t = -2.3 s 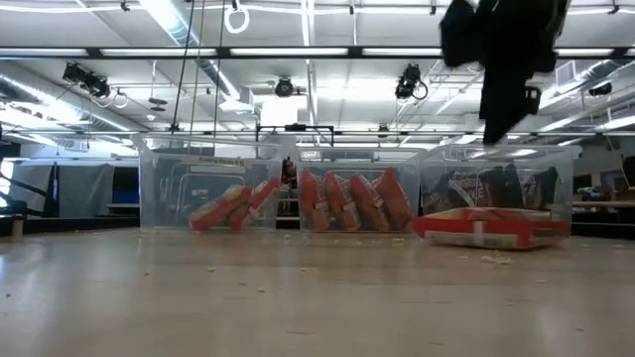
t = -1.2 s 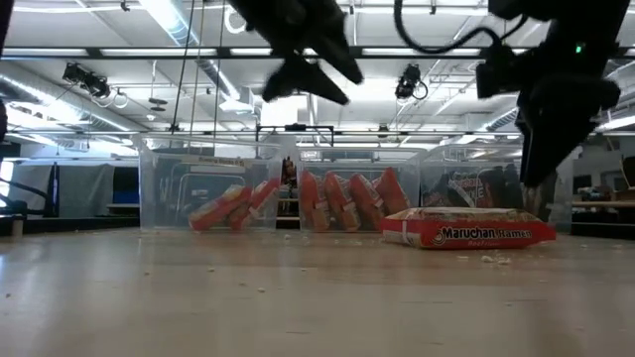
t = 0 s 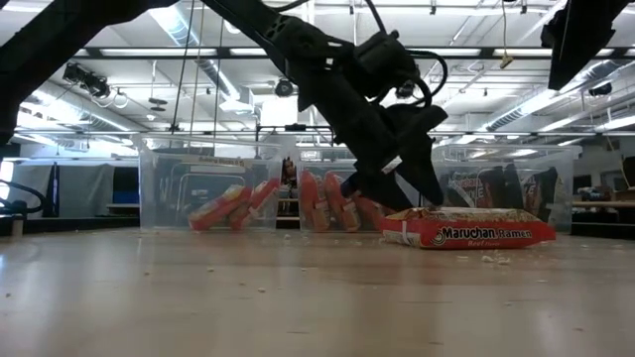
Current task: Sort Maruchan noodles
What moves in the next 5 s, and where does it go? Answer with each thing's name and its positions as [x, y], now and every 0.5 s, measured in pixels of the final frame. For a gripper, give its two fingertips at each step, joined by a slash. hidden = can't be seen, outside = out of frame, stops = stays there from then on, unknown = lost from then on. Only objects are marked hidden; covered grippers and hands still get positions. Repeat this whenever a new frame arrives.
red Maruchan ramen packet: [467, 228] [468, 226] [438, 198] [294, 76] [206, 113] [201, 153] [219, 180] [208, 198] [179, 209] stops
robot's left gripper: [417, 215]/[442, 202] [419, 235]/[442, 226] [428, 184]/[429, 183] [301, 54]/[301, 54] [217, 84]/[217, 84] [225, 145]/[224, 145] [244, 161]/[243, 161] [247, 134]/[238, 139] [208, 5]/outside outside outside
robot's right gripper: [569, 64]/[557, 91] [568, 63]/[558, 90] [589, 72]/[573, 95] [589, 73]/[572, 92] [567, 68]/[562, 90] [581, 56]/[581, 85] [595, 53]/[598, 85] [606, 62]/[598, 89] [579, 72]/[550, 87] [546, 71]/[520, 84] [559, 74]/[533, 85]

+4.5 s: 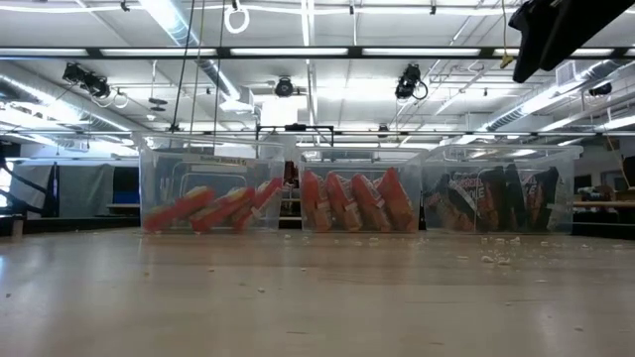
red Maruchan ramen packet: hidden hidden hidden hidden hidden [187, 102] [195, 127] [190, 148] [175, 169] [183, 185] [183, 185]
robot's left gripper: outside outside outside outside outside [219, 59]/[219, 59] [209, 103]/[210, 103] [192, 131]/[192, 131] [173, 146]/[174, 146] [173, 156]/[177, 156] [223, 161]/[238, 161]
robot's right gripper: [546, 71]/[520, 84] [559, 74]/[533, 85] [565, 80]/[538, 90] [575, 87]/[546, 93] [593, 93]/[560, 98] [575, 80]/[549, 91] [583, 67]/[555, 83] [590, 61]/[563, 77] [609, 52]/[580, 71] [633, 50]/[601, 71] [605, 64]/[581, 78]

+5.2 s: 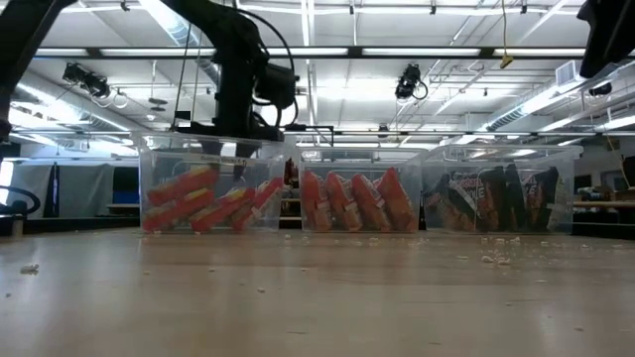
red Maruchan ramen packet: [179, 209] [157, 208] [143, 209] [130, 209] stops
red Maruchan ramen packet: [183, 185] [157, 182] [144, 186] [134, 188] [131, 188] [132, 188] [133, 188] [134, 188] [134, 189] stops
clear plastic bin with white label: [211, 184] [190, 182] [179, 182] [167, 181] stops
red Maruchan ramen packet: [222, 209] [201, 208] [190, 208] [179, 207] stops
red Maruchan ramen packet: [257, 204] [239, 203] [227, 204] [216, 204] stops
robot's left gripper: [217, 178]/[236, 180] [188, 174]/[206, 179] [172, 182]/[190, 188] [166, 189]/[176, 194] [172, 181]/[172, 181] [184, 150]/[186, 151] [189, 158]/[207, 157] [179, 159]/[201, 163] [153, 178]/[175, 184] [141, 186]/[164, 193] [146, 201]/[167, 206]
robot's right gripper: [613, 63]/[588, 78] [608, 63]/[584, 78] [616, 64]/[590, 79] [630, 62]/[602, 79] outside/[609, 79] outside/[608, 80] outside [606, 66]/[596, 82] outside/[624, 74] outside outside

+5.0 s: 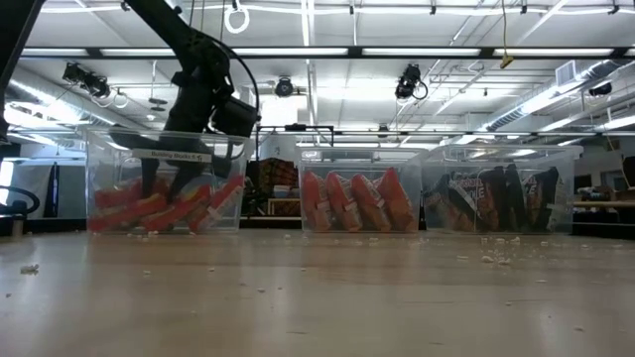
red Maruchan ramen packet: [128, 212] [179, 202] [180, 200] [181, 198] [182, 196] [165, 199] [148, 201] [130, 201] [111, 200] [136, 201] [171, 203]
red Maruchan ramen packet: [132, 193] [173, 182] [169, 186] [166, 190] [163, 194] [141, 196] [119, 198] [103, 197] [88, 196] [115, 197] [152, 200]
clear plastic bin with white label: [166, 181] [200, 182] [202, 183] [204, 183] [205, 183] [188, 182] [170, 180] [157, 178] [145, 176] [165, 179] [193, 184]
red Maruchan ramen packet: [177, 208] [214, 207] [215, 207] [216, 207] [216, 207] [199, 206] [182, 205] [160, 203] [137, 202] [159, 203] [194, 206]
red Maruchan ramen packet: [216, 203] [248, 203] [249, 203] [251, 203] [252, 203] [234, 202] [216, 201] [201, 200] [186, 198] [204, 200] [230, 203]
robot's left gripper: [146, 201]/[167, 206] [191, 181]/[192, 181] [213, 158]/[213, 158] [213, 150]/[213, 150] [183, 167]/[193, 165] [181, 130]/[201, 121] [141, 162]/[157, 161] [165, 104]/[180, 99] [79, 80]/[96, 69] [113, 160]/[131, 158] [201, 162]/[215, 155]
robot's right gripper: outside outside outside outside outside outside outside/[628, 84] outside/[631, 85] outside outside [609, 79]/[601, 98]

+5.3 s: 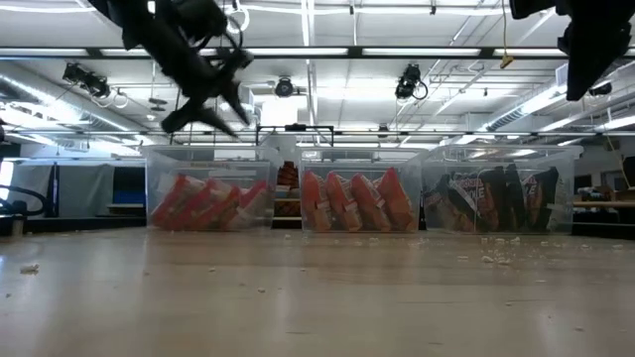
red Maruchan ramen packet: [175, 201] [172, 201] [161, 200] stops
red Maruchan ramen packet: [214, 207] [212, 207] [201, 207] stops
robot's left gripper: [235, 140]/[247, 129] [189, 160]/[202, 155] [156, 158]/[171, 156] [196, 76]/[199, 71] [161, 56]/[162, 54] [185, 14]/[184, 12] [163, 5]/[161, 4] [168, 62]/[167, 61] [167, 70]/[166, 69] [157, 51]/[156, 50] [158, 53]/[157, 52]
robot's right gripper: [579, 82]/[578, 101] [538, 92]/[545, 108] [514, 89]/[522, 107] [504, 91]/[501, 102] [526, 58]/[525, 59] [533, 30]/[525, 39] [531, 12]/[521, 23] [514, 77]/[507, 84] stops

